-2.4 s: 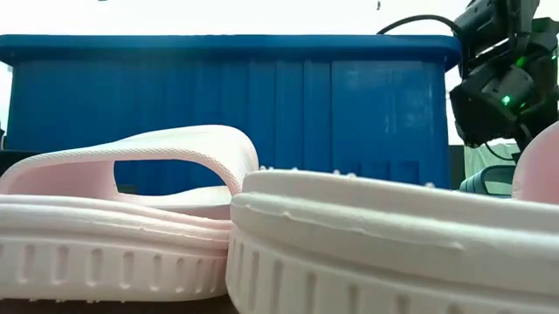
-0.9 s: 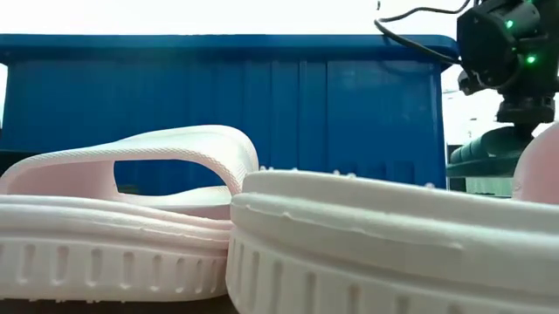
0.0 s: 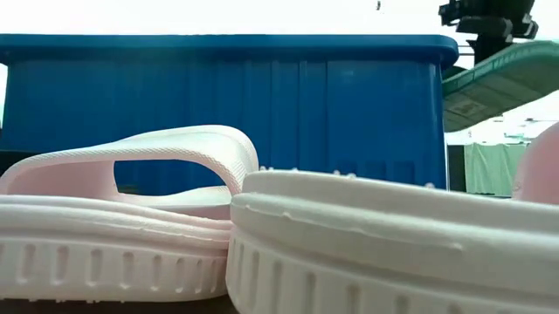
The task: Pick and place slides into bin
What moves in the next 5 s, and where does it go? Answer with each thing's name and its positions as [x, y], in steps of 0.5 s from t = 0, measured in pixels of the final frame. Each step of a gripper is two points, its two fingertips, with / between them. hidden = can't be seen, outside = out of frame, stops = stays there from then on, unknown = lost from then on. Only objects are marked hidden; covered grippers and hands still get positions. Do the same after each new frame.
green slide: [500, 85] [500, 93] [498, 86] [482, 59] [419, 22] [348, 14] [293, 24] hidden hidden hidden hidden
left gripper: outside outside outside outside outside outside outside outside outside [159, 20]/[194, 1] [218, 34]/[224, 24]
right gripper: [489, 70]/[480, 73] [483, 81]/[475, 85] [486, 74]/[478, 77] [471, 45]/[462, 48] outside outside [300, 21]/[293, 24] [280, 59]/[273, 61] [282, 68]/[274, 69] [285, 77]/[276, 77] [297, 65]/[283, 65]

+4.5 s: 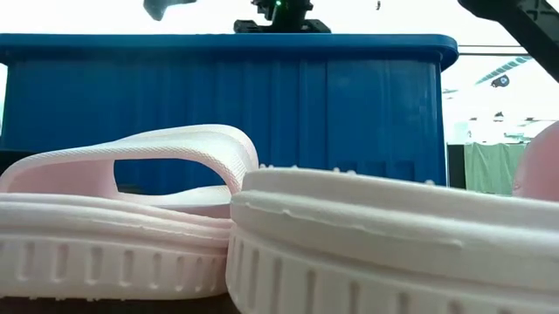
green slide: hidden hidden [267, 45] [266, 42] [262, 41] [258, 37] [258, 32] [258, 27] [257, 21] [255, 15] [249, 13]
left gripper: [159, 20]/[194, 1] [218, 34]/[224, 24] [215, 42]/[224, 22] [224, 49]/[243, 26] [234, 54]/[246, 42] [241, 44]/[250, 33] [242, 43]/[249, 33] [244, 42]/[248, 34] [244, 41]/[247, 33] [242, 39]/[246, 32] [223, 33]/[238, 21]
right gripper: [285, 77]/[276, 77] [297, 65]/[283, 65] [286, 49]/[274, 47] [276, 40]/[266, 38] [274, 38]/[262, 37] [274, 31]/[262, 28] [270, 23]/[261, 23] [265, 15]/[261, 19] [260, 7]/[258, 12] [257, 2]/[255, 7] outside

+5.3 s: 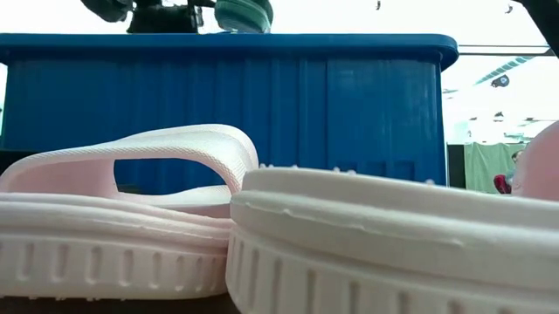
green slide: [244, 14] [236, 25] [229, 37] hidden hidden hidden hidden hidden hidden hidden hidden
right gripper: outside outside [249, 45]/[243, 47] [252, 76]/[245, 78] [246, 111]/[239, 112] [239, 147]/[233, 147] [243, 167]/[236, 167] [247, 173]/[237, 173] [252, 174]/[235, 174] [244, 166]/[224, 166] [232, 156]/[212, 156]

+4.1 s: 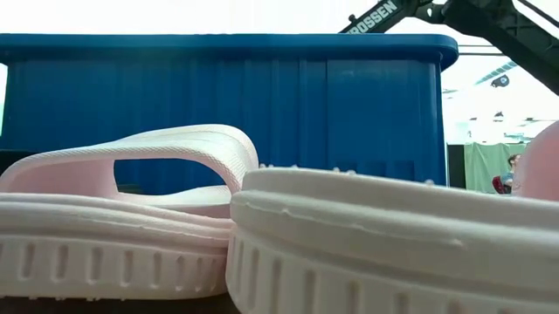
right gripper: [253, 174]/[234, 174] [242, 164]/[222, 164] [230, 154]/[210, 154] [218, 144]/[197, 144] [238, 148]/[217, 148] [255, 156]/[234, 156] [256, 98]/[237, 98] outside outside outside outside

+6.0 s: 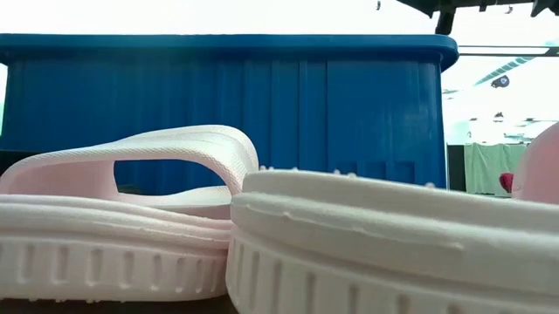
left gripper: outside outside outside outside outside outside outside outside [127, 52]/[166, 42] [135, 71]/[163, 69] [150, 101]/[159, 113]
right gripper: [395, 0]/[411, 0] [402, 0]/[417, 0] [405, 0]/[419, 0] [405, 0]/[419, 0] [399, 1]/[413, 1] [391, 10]/[405, 11] [390, 20]/[404, 21] stops

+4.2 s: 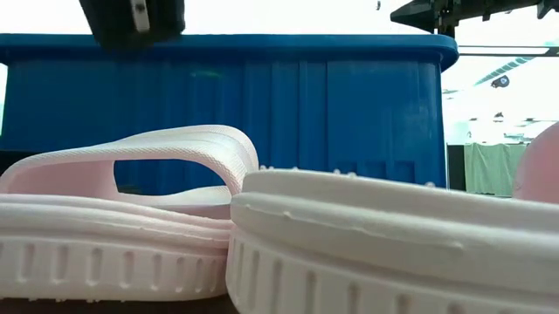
pink slide: [124, 218] [124, 218] [124, 218] [124, 218] [125, 217] [128, 219] [129, 222] [131, 149] [144, 42] hidden hidden
pink slide: [411, 237] [411, 237] [411, 237] [411, 237] [411, 237] [414, 237] [425, 236] [432, 234] stops
left gripper: [127, 52]/[166, 42] [141, 83]/[162, 86] [155, 113]/[157, 131] [147, 139]/[151, 171] [151, 141]/[155, 172] [156, 148]/[162, 172] [150, 142]/[166, 157] [134, 120]/[162, 135] outside outside outside
right gripper: [390, 17]/[404, 18] [390, 19]/[404, 20] [390, 20]/[404, 21] [390, 20]/[404, 21] [390, 20]/[404, 21] [390, 18]/[404, 19] [390, 14]/[404, 15] [390, 14]/[404, 15] [392, 12]/[406, 13] [395, 7]/[408, 8] [397, 3]/[411, 3]

